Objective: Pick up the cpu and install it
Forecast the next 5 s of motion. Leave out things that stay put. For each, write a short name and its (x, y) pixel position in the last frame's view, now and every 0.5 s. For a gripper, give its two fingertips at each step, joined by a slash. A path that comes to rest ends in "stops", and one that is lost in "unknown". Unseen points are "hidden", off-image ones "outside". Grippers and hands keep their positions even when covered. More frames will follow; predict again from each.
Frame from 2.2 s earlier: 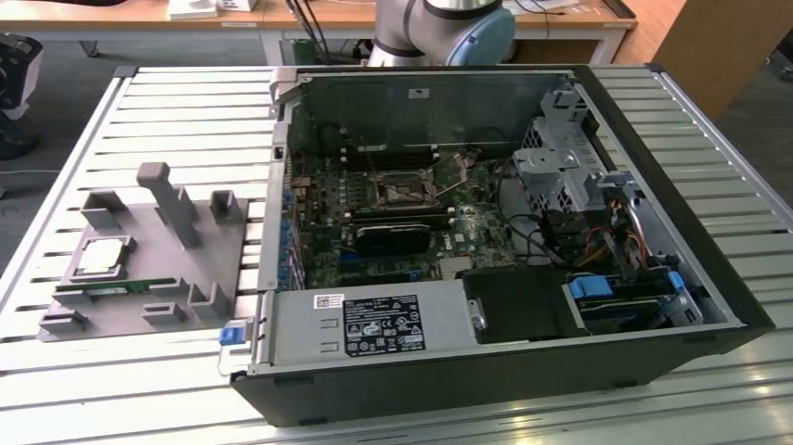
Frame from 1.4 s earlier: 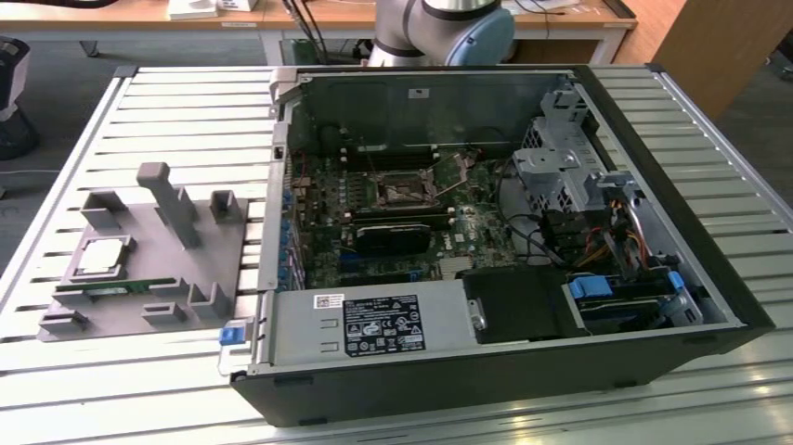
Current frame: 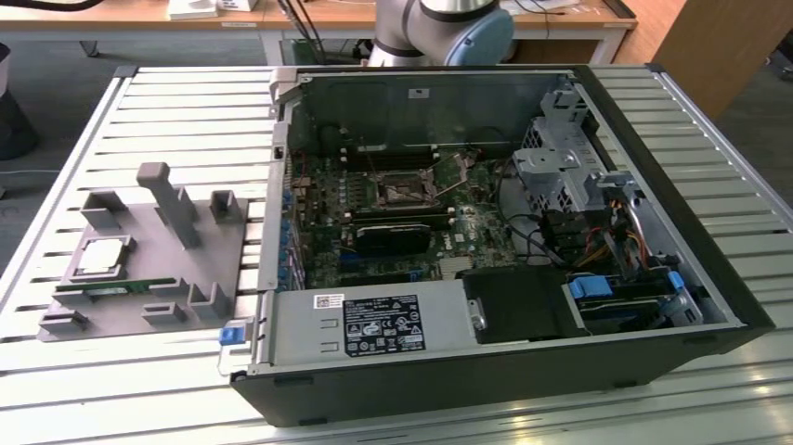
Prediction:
gripper: (4, 151)/(3, 151) (1, 153)/(0, 153) (3, 157)/(3, 157) (6, 160)/(5, 160) (9, 164)/(8, 164) (11, 167)/(10, 167) (13, 169)/(12, 169) (16, 172)/(14, 172) (28, 177)/(7, 177) (41, 181)/outside (53, 185)/outside

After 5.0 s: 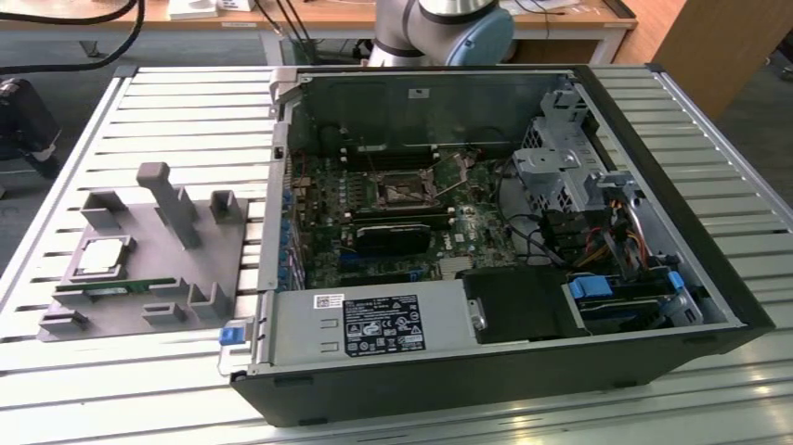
gripper: (53, 185)/outside (60, 189)/outside (64, 196)/outside (69, 202)/(4, 203) (72, 206)/(8, 207) (74, 210)/(10, 211) (76, 212)/(13, 214) (79, 216)/(16, 217) (80, 218)/(18, 219) (82, 221)/(19, 222) (83, 223)/(22, 224)

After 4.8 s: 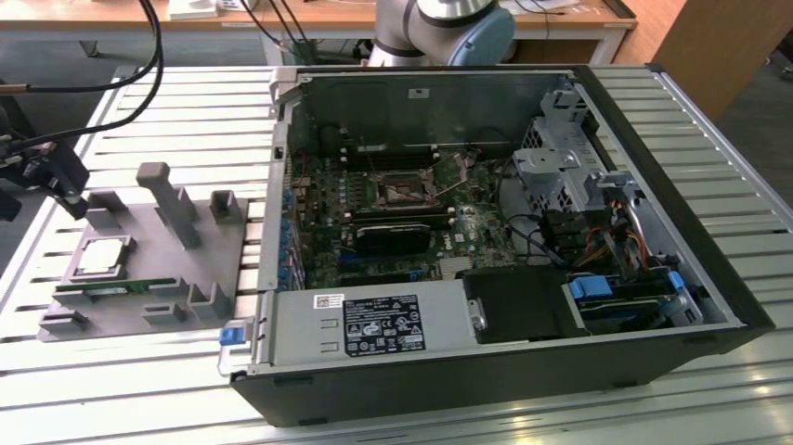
gripper: (82, 222)/(21, 223) (84, 225)/(23, 226) (87, 228)/(26, 229) (91, 233)/(31, 234) (95, 237)/(36, 239) (99, 241)/(40, 243) (101, 244)/(43, 246) (105, 245)/(47, 246) stops

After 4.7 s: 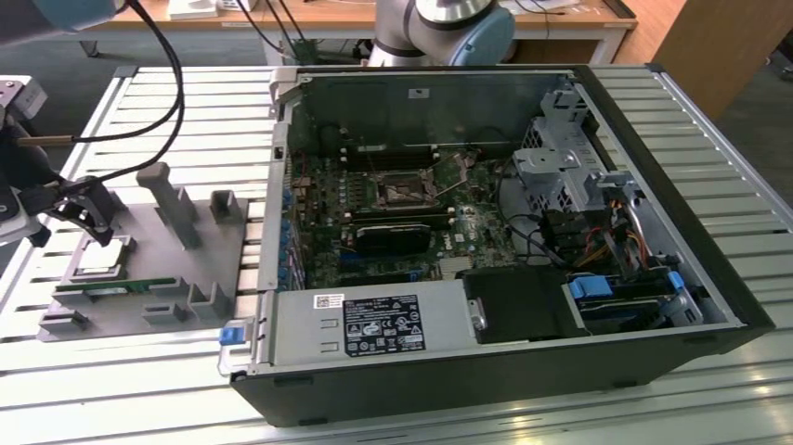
gripper: (108, 248)/(51, 249) (109, 249)/(52, 250) (111, 252)/(55, 253) (114, 254)/(58, 255) (115, 255)/(59, 257) (117, 257)/(61, 259) (120, 260)/(65, 262) stops

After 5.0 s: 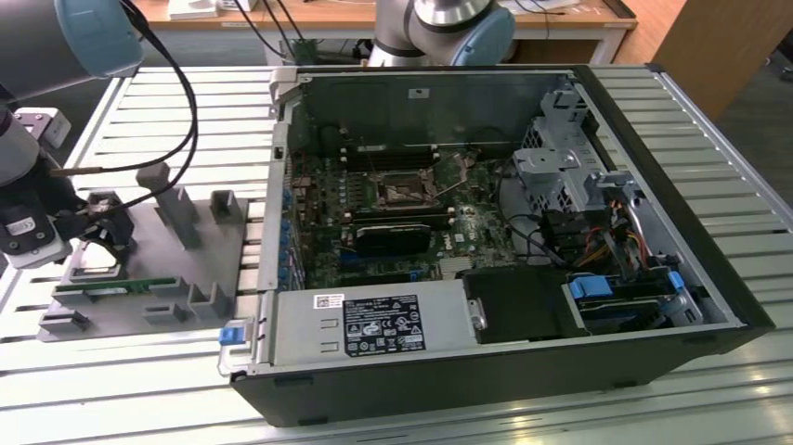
gripper: (124, 264)/(69, 265) (126, 264)/(71, 266) (127, 265)/(79, 266) stops

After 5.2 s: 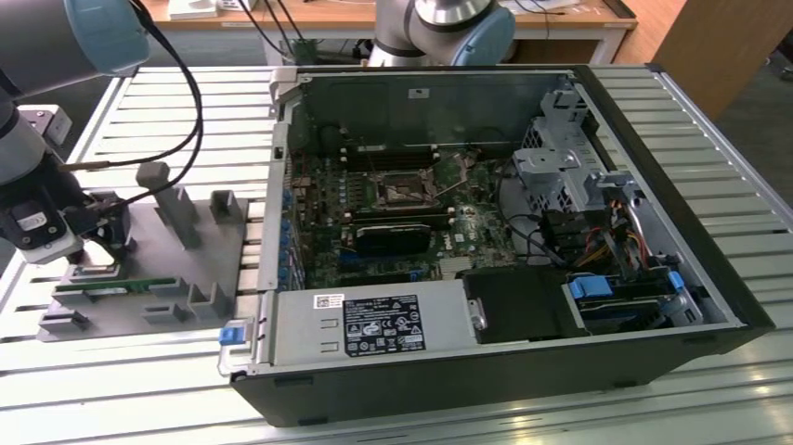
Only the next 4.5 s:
silver square CPU: (99, 252) (97, 250) (95, 248) (95, 247) (94, 245) (92, 244) (91, 242) (89, 240) stops
gripper: (120, 263)/(84, 266) (119, 261)/(82, 264) (117, 259)/(80, 262) (116, 259)/(79, 261) (115, 257)/(78, 260) (114, 256)/(77, 259) (113, 255)/(75, 258) (110, 252)/(72, 254) (107, 249)/(69, 251) (106, 247)/(67, 250)

